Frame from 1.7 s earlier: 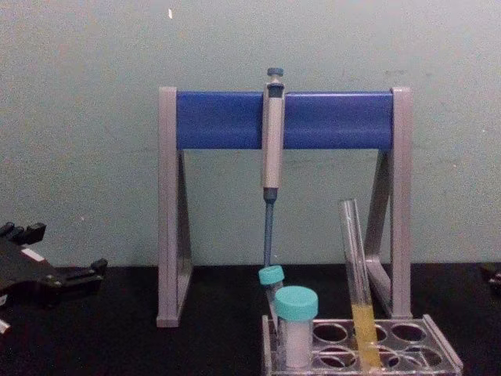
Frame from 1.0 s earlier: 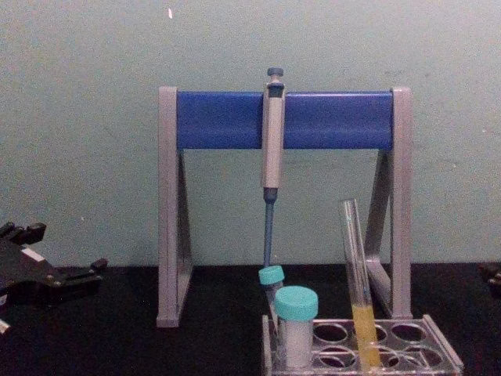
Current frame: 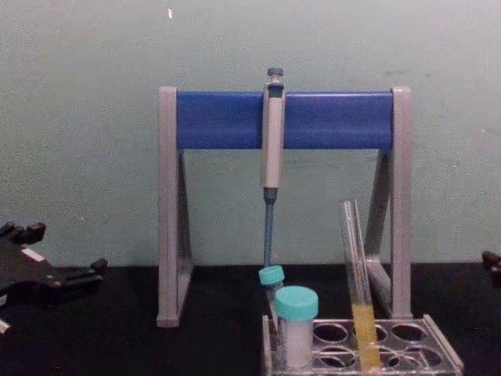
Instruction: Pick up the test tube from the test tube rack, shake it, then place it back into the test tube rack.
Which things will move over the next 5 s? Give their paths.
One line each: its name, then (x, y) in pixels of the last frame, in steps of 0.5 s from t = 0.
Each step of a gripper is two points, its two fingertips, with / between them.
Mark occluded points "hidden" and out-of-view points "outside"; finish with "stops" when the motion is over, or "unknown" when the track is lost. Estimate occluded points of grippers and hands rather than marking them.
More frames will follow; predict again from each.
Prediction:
robot's right gripper: (490, 258)/outside (458, 205)/outside (403, 213)/(452, 184) (359, 232)/(402, 205) (328, 248)/(370, 221) (320, 248)/(366, 223) (322, 245)/(370, 222) (321, 245)/(368, 223) (321, 245)/(368, 223) (324, 242)/(363, 224) (337, 237)/(354, 229)

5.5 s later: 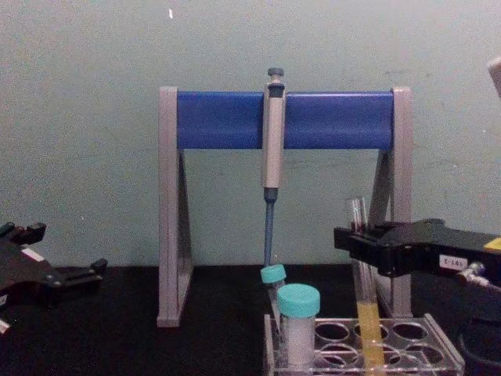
glass test tube with yellow liquid: (366, 288) (367, 284) (369, 266) (372, 228) (400, 185) (406, 180) (386, 179) (420, 193) (396, 189) (388, 193) (400, 186)
robot's right gripper: (340, 235)/(352, 230) (340, 236)/(352, 230) (344, 213)/(356, 208) (353, 165)/(365, 162) (388, 125)/(401, 122) (393, 121)/(406, 118) (374, 115)/(386, 112) (396, 135)/(409, 128) (384, 118)/(396, 116) (366, 133)/(376, 131) (381, 128)/(394, 120)

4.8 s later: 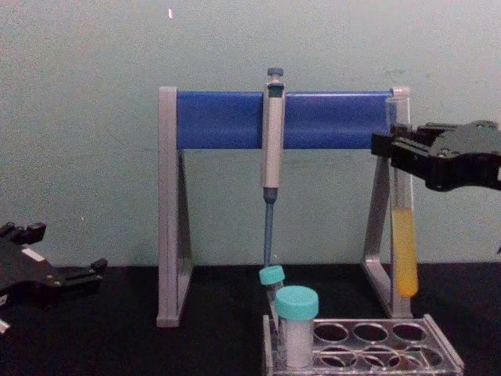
glass test tube with yellow liquid: (402, 197) (396, 170) (401, 191) (414, 195) (399, 174) (390, 175) (397, 193) (384, 215) (377, 231) (376, 244) (375, 258)
robot's right gripper: (377, 139)/(389, 132) (381, 108)/(394, 104) (369, 121)/(379, 119) (388, 139)/(400, 131) (380, 107)/(393, 103) (382, 111)/(392, 110) (381, 128)/(392, 124) (365, 153)/(376, 148) (360, 168)/(371, 163) (358, 182)/(369, 177) (355, 196)/(365, 191)

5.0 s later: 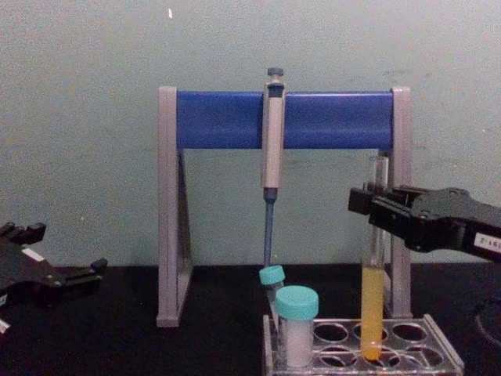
glass test tube with yellow liquid: (375, 258) (370, 269) (368, 278) (368, 285) (368, 288) (369, 290) (366, 291) (361, 291) stops
robot's right gripper: (355, 196)/(365, 191) (351, 207)/(361, 202) (348, 217)/(358, 211) (346, 228)/(356, 222) (346, 234)/(356, 228) (346, 238)/(357, 232) (347, 239)/(358, 232) (347, 239)/(357, 232) (337, 243)/(362, 228) (330, 249)/(371, 223) (337, 228)/(380, 203)

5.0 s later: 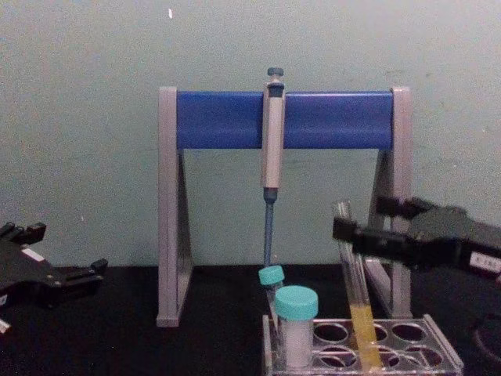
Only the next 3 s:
robot's right gripper: (337, 228)/(380, 203) (436, 140)/(498, 123) (470, 246)/outside (469, 263)/outside stops

